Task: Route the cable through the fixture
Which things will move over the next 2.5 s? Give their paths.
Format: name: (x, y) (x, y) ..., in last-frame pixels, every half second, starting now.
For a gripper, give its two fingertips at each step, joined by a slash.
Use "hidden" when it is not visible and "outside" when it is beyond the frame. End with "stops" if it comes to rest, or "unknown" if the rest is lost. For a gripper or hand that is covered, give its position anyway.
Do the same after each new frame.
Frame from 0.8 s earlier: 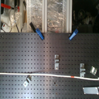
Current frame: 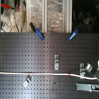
white cable with red mark: (49, 74) (47, 73) (45, 73) (43, 72) (42, 71) (39, 70)
robot's right gripper: (96, 77)/(95, 76) (90, 77)/(90, 76) (85, 77)/(85, 76) (79, 76)/(79, 75) (75, 72)/(75, 71) (70, 70)/(70, 69)

